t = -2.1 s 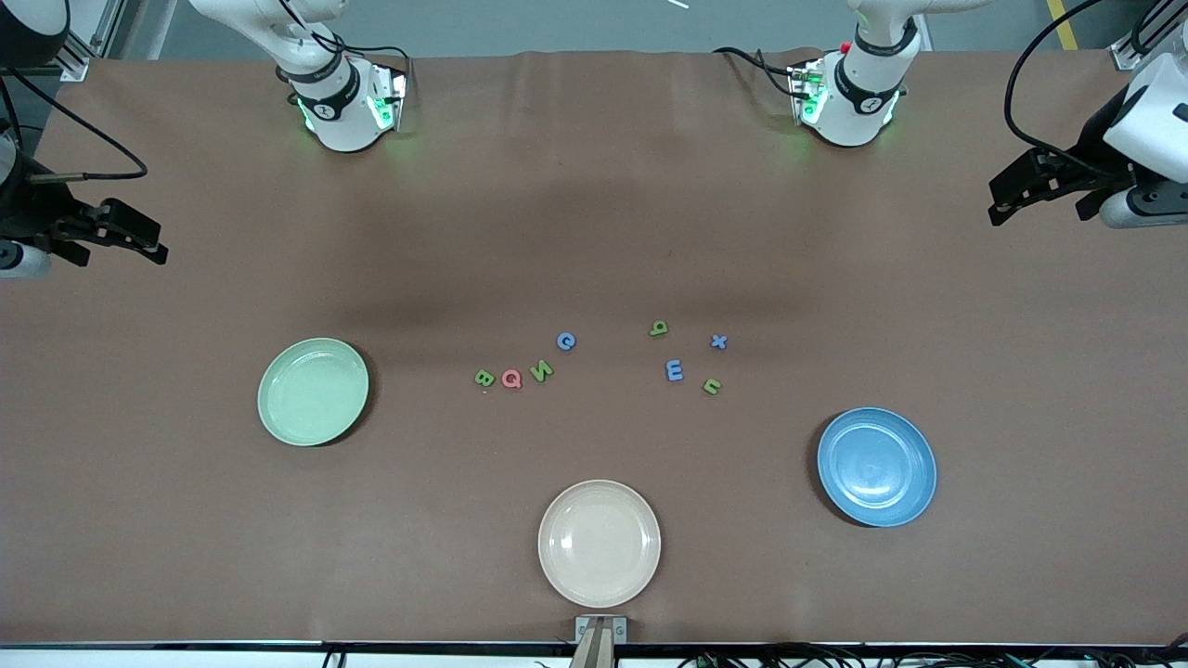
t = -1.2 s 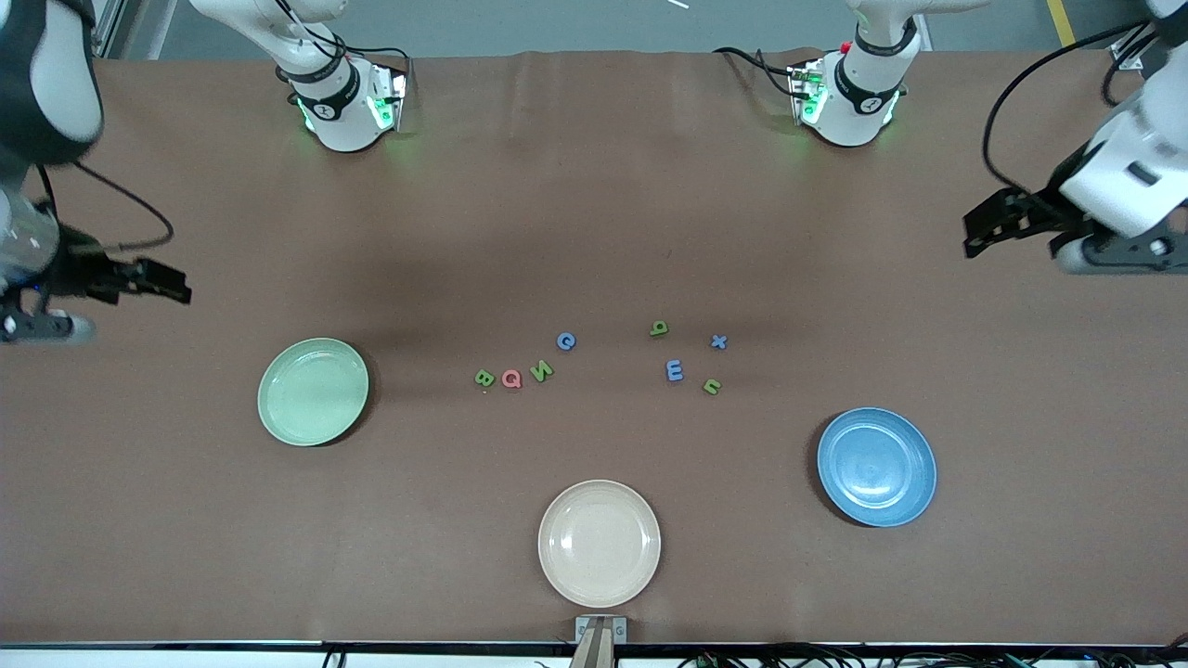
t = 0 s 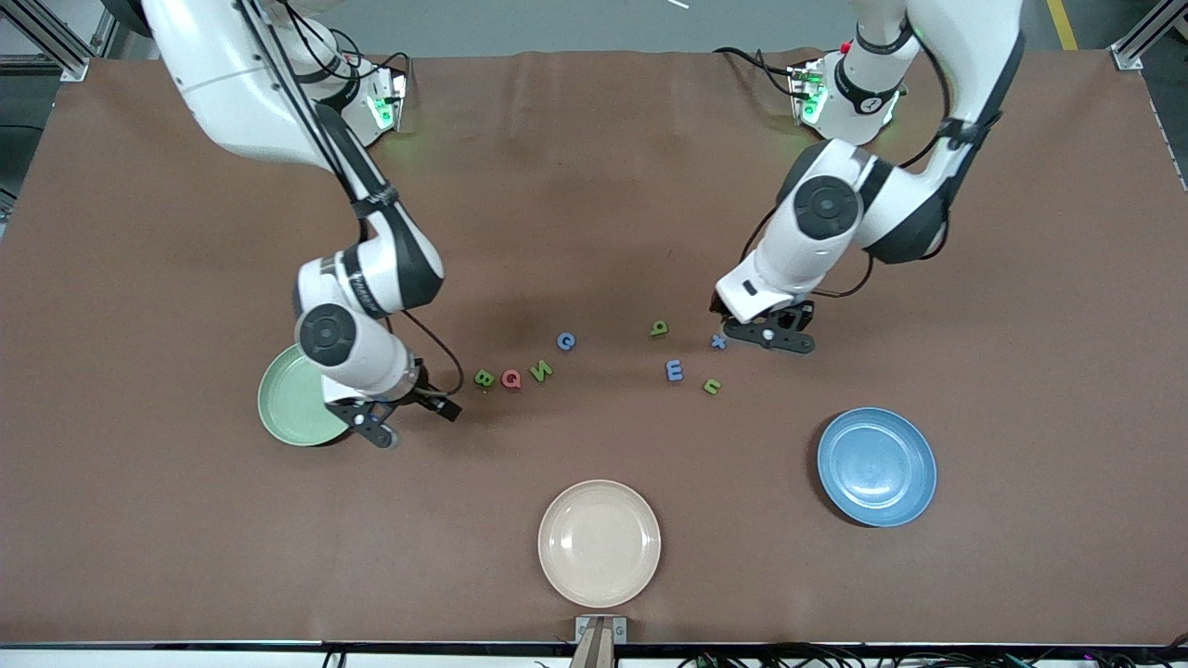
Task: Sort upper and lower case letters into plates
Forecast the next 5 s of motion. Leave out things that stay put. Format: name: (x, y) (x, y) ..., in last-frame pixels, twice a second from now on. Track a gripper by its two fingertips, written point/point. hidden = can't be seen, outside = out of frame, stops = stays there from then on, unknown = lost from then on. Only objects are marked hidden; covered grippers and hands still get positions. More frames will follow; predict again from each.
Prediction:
green letter B: (484, 379) (484, 379) hidden hidden hidden hidden hidden hidden hidden hidden (323, 384)
blue letter x: (718, 341) hidden hidden hidden hidden hidden hidden hidden (880, 442) stops
robot's left gripper: (725, 321)/(773, 331) (708, 331)/(747, 338) (704, 334)/(736, 339) (705, 341)/(723, 344) (733, 373)/(748, 374) (843, 427)/(859, 428) (881, 436)/(904, 438) (847, 438)/(901, 442) (725, 406)/(776, 403) (703, 395)/(740, 375) (706, 394)/(733, 371)
robot's right gripper: (411, 383)/(450, 409) (444, 377)/(481, 402) (456, 374)/(491, 396) (464, 368)/(498, 388) (473, 374)/(489, 384) (432, 385)/(447, 393) (298, 398)/(315, 402) (310, 382)/(333, 387) (343, 383)/(390, 398) (463, 372)/(501, 397) (490, 366)/(526, 391)

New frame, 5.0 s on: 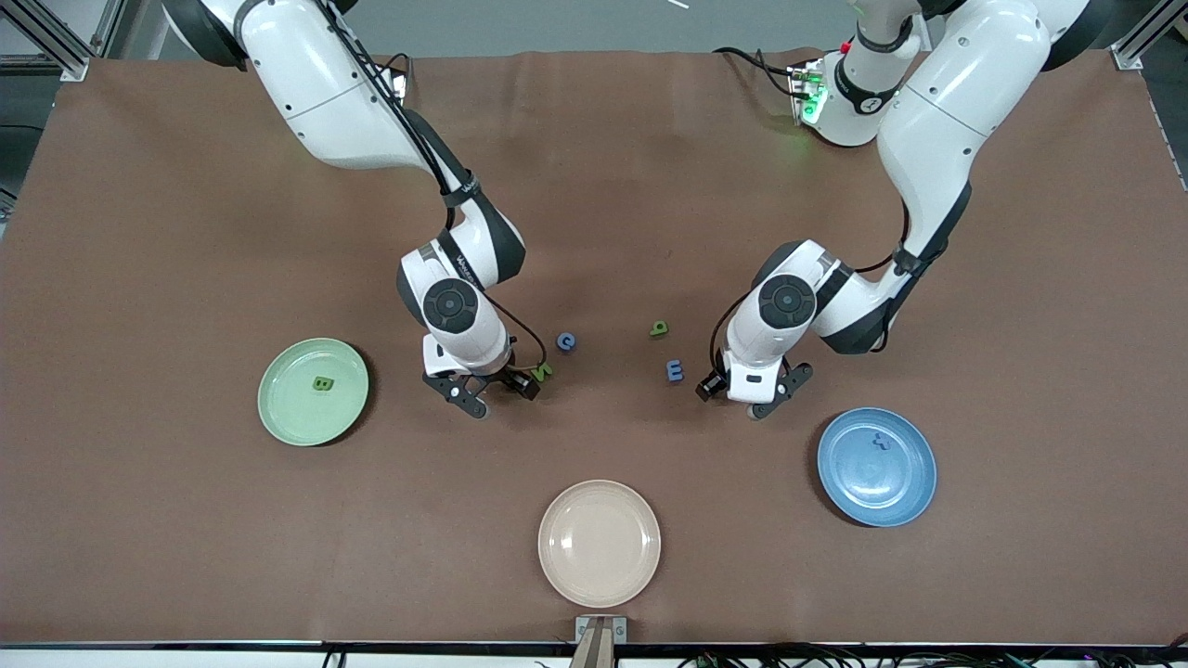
robot's left gripper: (706, 394)/(732, 372) (700, 396)/(722, 377) (706, 394)/(718, 383) (745, 412)/(757, 404) (840, 448)/(854, 442) (850, 448)/(879, 437) (782, 437)/(827, 415) (688, 396)/(730, 376) (653, 373)/(685, 362) (660, 374)/(685, 365) (665, 374)/(679, 369)
robot's right gripper: (490, 366)/(526, 390) (497, 376)/(514, 387) (451, 387)/(469, 398) (316, 404)/(336, 410) (288, 400)/(308, 403) (280, 397)/(310, 401) (349, 384)/(393, 400) (481, 358)/(519, 384) (522, 359)/(552, 386) (527, 374)/(539, 386) (424, 402)/(439, 412)

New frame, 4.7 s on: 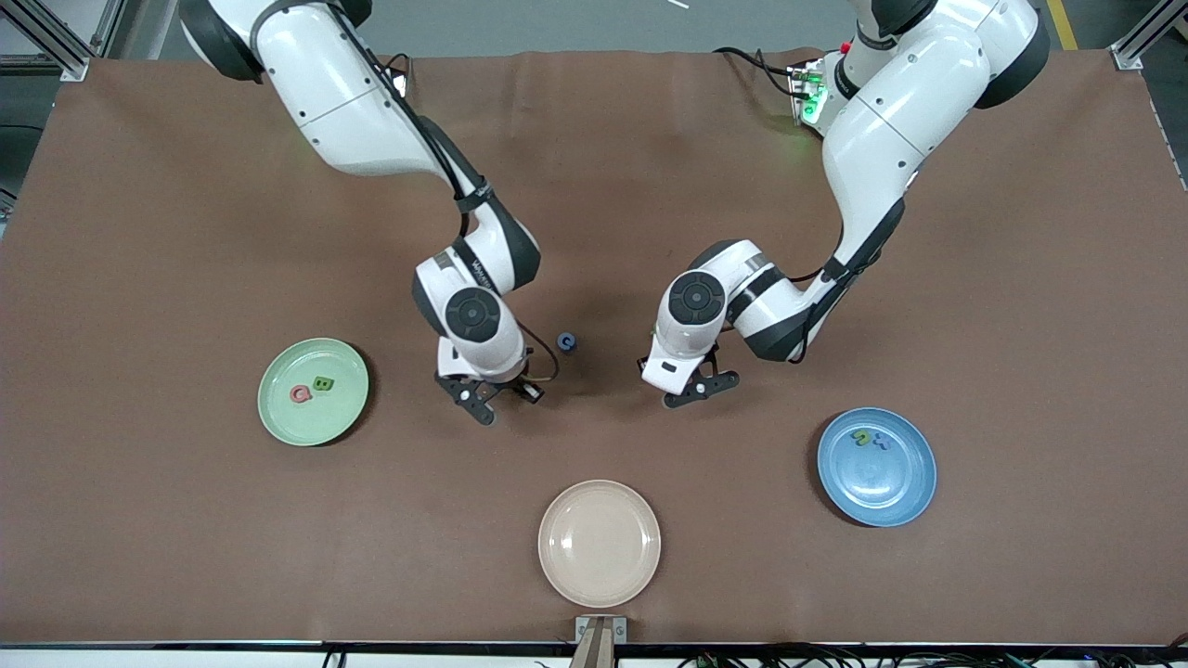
robot's left gripper: (661, 373)/(683, 365) (670, 381)/(683, 376) (734, 432)/(748, 427) (833, 456)/(848, 453) (848, 454)/(867, 451) (815, 443)/(862, 434) (731, 400)/(777, 383) (675, 367)/(717, 345) (642, 348)/(680, 324) (642, 341)/(672, 322) (645, 340)/(669, 324)
robot's right gripper: (511, 379)/(524, 391) (363, 408)/(380, 415) (323, 399)/(339, 404) (316, 390)/(349, 400) (428, 359)/(470, 383) (533, 335)/(568, 363) (553, 341)/(577, 359) (566, 348)/(566, 348) (551, 346)/(561, 355) (566, 321)/(597, 344) (563, 328)/(586, 344)

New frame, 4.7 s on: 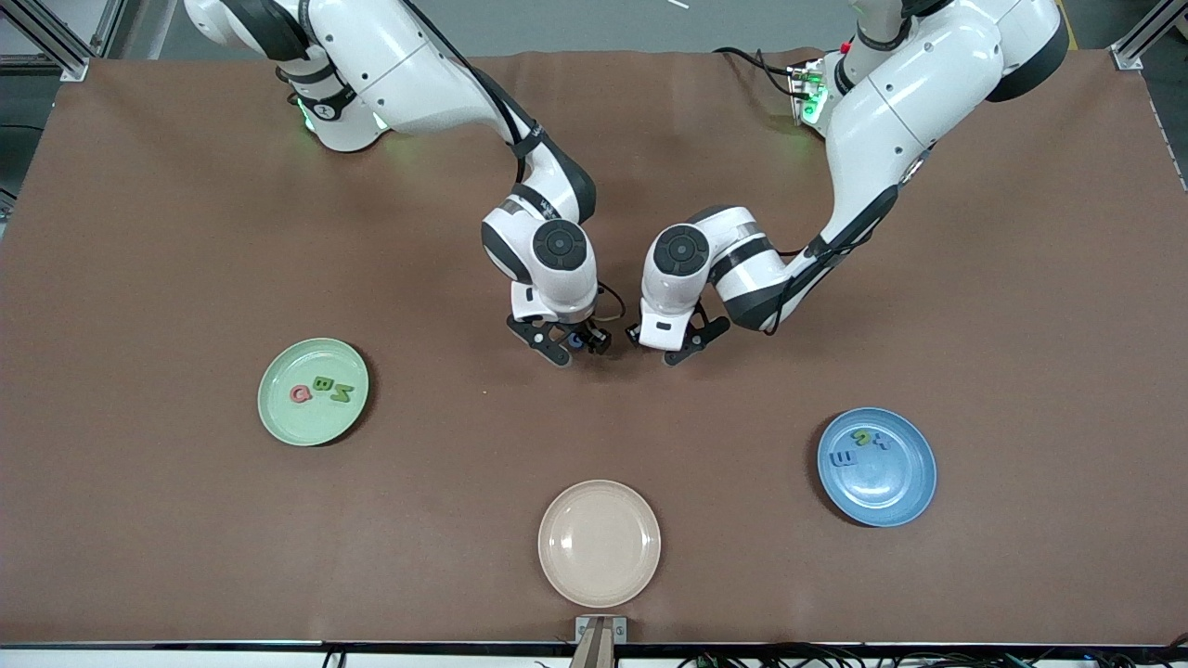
blue letter G: (575, 341) hidden hidden hidden hidden hidden hidden (308, 423) stops
robot's left gripper: (643, 341)/(671, 322) (645, 339)/(666, 326) (649, 341)/(664, 331) (674, 378)/(690, 368) (784, 445)/(802, 435) (873, 459)/(893, 453) (882, 470)/(926, 460) (917, 456)/(976, 444) (989, 378)/(1061, 365) (1011, 305)/(1093, 295) (980, 244)/(1058, 238)
robot's right gripper: (562, 323)/(593, 345) (567, 330)/(586, 343) (568, 333)/(581, 343) (448, 372)/(464, 380) (299, 408)/(316, 412) (300, 417)/(317, 421) (268, 409)/(315, 418) (174, 375)/(233, 380) (98, 337)/(167, 345) (106, 324)/(174, 330) (111, 304)/(177, 309)

